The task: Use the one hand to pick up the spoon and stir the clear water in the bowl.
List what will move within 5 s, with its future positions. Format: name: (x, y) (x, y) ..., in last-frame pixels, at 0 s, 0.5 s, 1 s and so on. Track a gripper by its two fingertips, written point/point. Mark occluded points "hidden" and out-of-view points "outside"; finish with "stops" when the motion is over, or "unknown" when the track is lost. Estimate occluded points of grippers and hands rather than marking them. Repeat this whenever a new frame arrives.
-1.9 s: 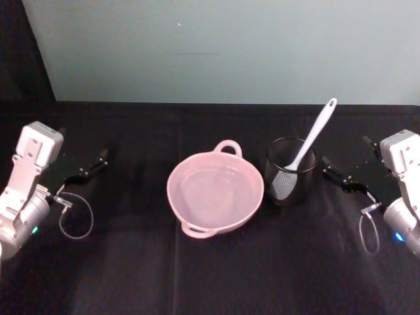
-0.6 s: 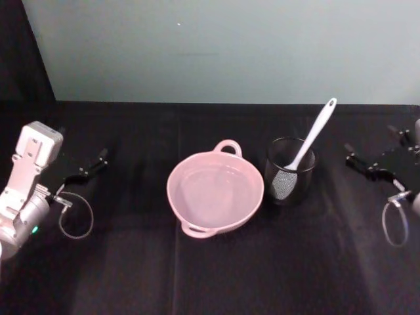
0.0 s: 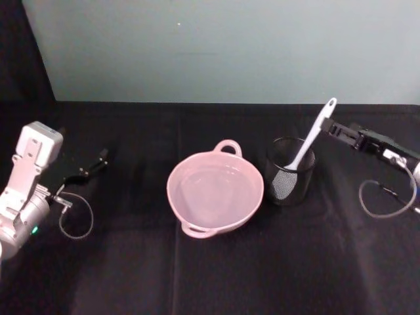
white spatula spoon: (304, 150) (304, 150) (304, 150) (304, 150) (303, 150) (309, 135) (297, 124) (257, 124) (229, 126) (221, 131) (214, 136)
robot's right gripper: (322, 124)/(347, 129) (304, 119)/(328, 127) (302, 116)/(326, 122) (305, 117)/(323, 122) (311, 119)/(319, 121) (317, 114)/(320, 115) (323, 73)/(328, 70) (259, 68)/(263, 65) (226, 119)/(230, 115) (208, 150)/(211, 146) (194, 130)/(198, 126)

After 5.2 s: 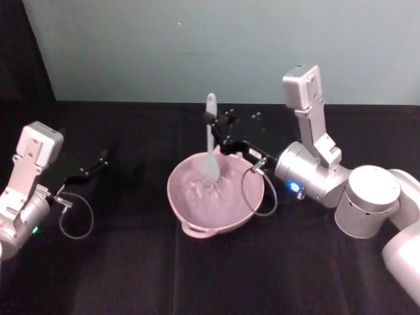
white spatula spoon: (211, 138) (203, 147) (196, 156) (201, 148) (227, 140) (221, 159) (211, 169) (212, 169) (213, 168) (203, 158) (222, 141)
robot's right gripper: (208, 116)/(212, 113) (230, 122)/(234, 119) (202, 150)/(206, 146) (195, 122)/(200, 119) (230, 113)/(235, 110) (223, 139)/(227, 136) (201, 132)/(205, 129) (224, 114)/(229, 111) (230, 135)/(234, 132) (196, 137)/(201, 133) (223, 115)/(228, 111)

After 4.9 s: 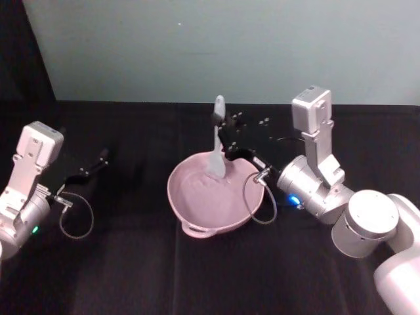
white spatula spoon: (217, 138) (239, 151) (207, 171) (219, 142) (247, 145) (237, 146) (226, 147) (232, 156) (242, 166) (232, 177) (209, 163)
robot's right gripper: (216, 117)/(220, 114) (238, 130)/(242, 127) (206, 148)/(210, 145) (219, 120)/(223, 117) (247, 123)/(252, 120) (214, 152)/(218, 149) (210, 125)/(215, 123) (239, 120)/(243, 117) (258, 140)/(262, 137) (234, 154)/(238, 151) (210, 140)/(214, 137)

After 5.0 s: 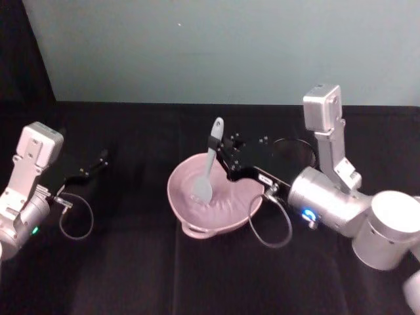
white spatula spoon: (209, 163) (230, 143) (230, 161) (210, 166) (226, 144) (243, 133) (283, 115) (317, 104) (308, 133) (306, 144) (305, 149)
robot's right gripper: (210, 140)/(214, 137) (232, 123)/(236, 120) (232, 147)/(236, 144) (205, 146)/(209, 142) (228, 128)/(233, 124) (247, 113)/(251, 110) (308, 66)/(312, 65) (335, 75)/(339, 75) (323, 104)/(326, 105) (322, 114)/(325, 114) (318, 121)/(321, 121)

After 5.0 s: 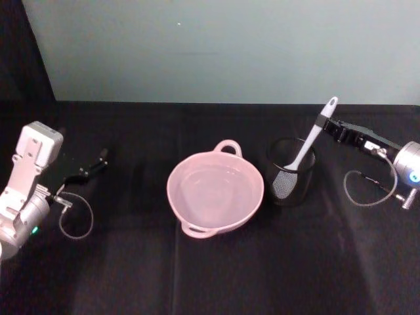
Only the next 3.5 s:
robot's right gripper: (318, 121)/(321, 121) (318, 122)/(322, 122) (311, 120)/(326, 122) (305, 128)/(334, 120) (328, 131)/(365, 112) (369, 136)/(414, 125) (370, 141)/(415, 132) (370, 141)/(414, 132)

